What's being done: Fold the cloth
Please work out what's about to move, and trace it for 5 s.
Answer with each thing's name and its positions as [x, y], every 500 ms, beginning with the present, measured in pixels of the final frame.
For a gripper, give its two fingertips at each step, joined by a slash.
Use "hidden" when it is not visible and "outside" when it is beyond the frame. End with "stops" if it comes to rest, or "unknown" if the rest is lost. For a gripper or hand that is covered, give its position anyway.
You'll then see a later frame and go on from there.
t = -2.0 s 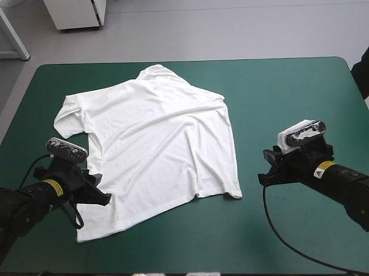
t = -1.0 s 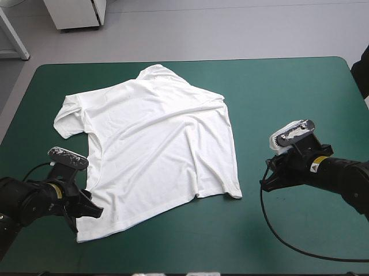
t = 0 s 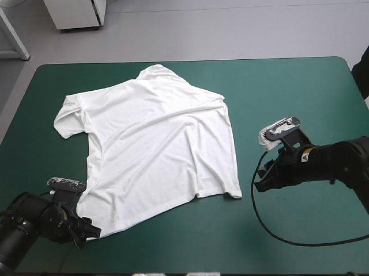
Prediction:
white T-shirt: [149, 147] [149, 147] [149, 147] [150, 147] [150, 146] [150, 145] [150, 145] [152, 142] [163, 126] [181, 109] [179, 107]
left gripper: [91, 221]/[74, 221] [92, 230]/[75, 226] [93, 237]/[78, 231] [91, 235]/[88, 233] [93, 232]/[90, 230] [98, 223]/[95, 221] [98, 222]/[95, 220] [97, 206]/[94, 204] [87, 148]/[84, 146] [69, 92]/[66, 89] outside
right gripper: [258, 173]/[269, 166] [260, 173]/[270, 166] [262, 173]/[272, 165] [248, 176]/[260, 172] [229, 177]/[245, 186] [225, 188]/[239, 196] [228, 189]/[238, 195] [239, 176]/[242, 176] [267, 120]/[270, 118] [313, 66]/[316, 63] outside

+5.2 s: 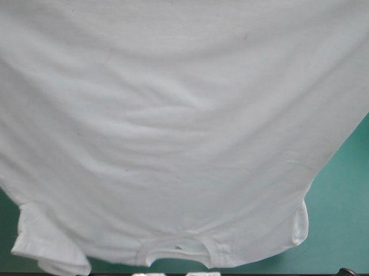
white T-shirt: [179, 106] [182, 113] [196, 36] [200, 36] [203, 92] [206, 130] [210, 156] [212, 167] [212, 169] stops
left gripper: outside outside outside outside [125, 103]/[123, 101] [112, 189]/[109, 187] [106, 229]/[103, 227] [104, 248]/[101, 246] [106, 231]/[101, 226] [117, 175]/[112, 162] [131, 142]/[130, 129]
right gripper: outside outside outside outside [289, 99]/[291, 97] [297, 182]/[300, 180] [303, 224]/[305, 222] [305, 239]/[307, 237] [305, 229]/[309, 223] [306, 188]/[310, 174] [302, 150]/[304, 135]

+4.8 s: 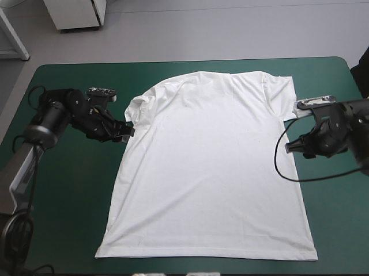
white T-shirt: [212, 171] [212, 171] [212, 171] [212, 171] [212, 171] [205, 167] [197, 155] [189, 116] [187, 97] [190, 98] [194, 102]
left gripper: [127, 141]/[130, 125] [138, 143]/[129, 134] [140, 143]/[130, 140] [135, 142]/[133, 140] [135, 142]/[133, 140] [128, 130]/[125, 128] [115, 107]/[112, 105] [80, 68]/[77, 65] [82, 33]/[79, 30] [101, 47]/[99, 44] [123, 71]/[121, 68]
right gripper: [306, 156]/[305, 139] [295, 140]/[303, 129] [286, 132]/[300, 126] [280, 135]/[295, 131] [275, 136]/[289, 134] [280, 130]/[288, 129] [288, 105]/[290, 104] [293, 59]/[296, 57] [287, 29]/[289, 26] [282, 46]/[284, 43] [277, 71]/[279, 68]

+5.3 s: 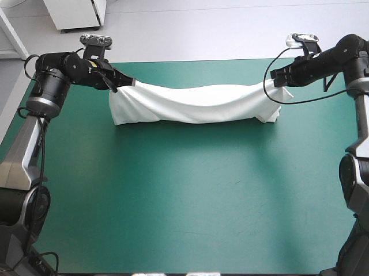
white T-shirt: [196, 103] [197, 125] [198, 143] [199, 153] [199, 156] [199, 156] [199, 156] [198, 156] stops
left gripper: [134, 84]/[133, 81] [119, 134]/[117, 132] [110, 174]/[107, 172] [109, 188]/[102, 186] [109, 170]/[99, 165] [112, 147]/[104, 138] [111, 151]/[102, 141] [108, 153]/[97, 144] [107, 153]/[96, 144] [108, 156]/[97, 147] [101, 164]/[92, 155]
right gripper: [275, 85]/[277, 82] [278, 141]/[280, 140] [283, 182]/[285, 180] [288, 191]/[294, 187] [290, 174]/[301, 168] [287, 155]/[300, 152] [285, 156]/[295, 154] [281, 143]/[284, 141] [256, 147]/[258, 146] [246, 155]/[249, 153] [264, 160]/[263, 153]

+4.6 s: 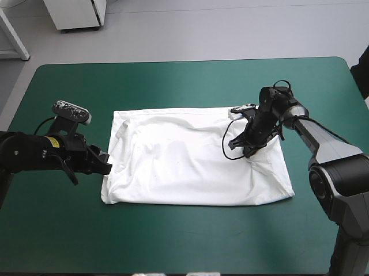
left gripper: [108, 158]/[97, 148] [99, 166]/[90, 157] [92, 174]/[82, 167] [111, 183]/[89, 194] [114, 196]/[96, 193] [118, 201]/[101, 197] [113, 198]/[109, 196] [113, 198]/[110, 196] [113, 200]/[110, 198] [112, 199]/[109, 197] [104, 169]/[101, 167]
right gripper: [246, 156]/[248, 155] [270, 161]/[268, 152] [293, 168]/[288, 151] [307, 193]/[300, 172] [308, 193]/[301, 172] [308, 193]/[302, 172] [305, 201]/[297, 183] [282, 197]/[292, 188] [282, 199]/[289, 194] [286, 198]/[288, 197] [287, 164]/[290, 162]

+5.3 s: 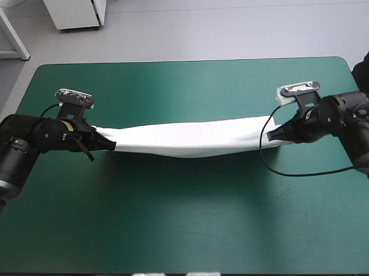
white T-shirt: [193, 139] [194, 140] [194, 140] [194, 140] [194, 140] [194, 140] [194, 140] [194, 140] [194, 140] [195, 134] [196, 127]
left gripper: [99, 133]/[96, 131] [112, 120]/[109, 119] [119, 124]/[115, 122] [125, 125]/[116, 120] [144, 130]/[134, 126] [173, 139]/[168, 139] [187, 147]/[185, 146] [188, 151]/[185, 150] [187, 151]/[185, 150] [187, 149]/[184, 149] [186, 147]/[184, 147]
right gripper: [281, 132]/[284, 129] [266, 116]/[268, 114] [265, 118]/[268, 116] [280, 115]/[281, 106] [302, 127]/[300, 109] [315, 144]/[313, 125] [301, 132]/[302, 116] [276, 126]/[279, 112] [262, 133]/[264, 117] [260, 118]/[262, 107] [258, 101]/[260, 96]

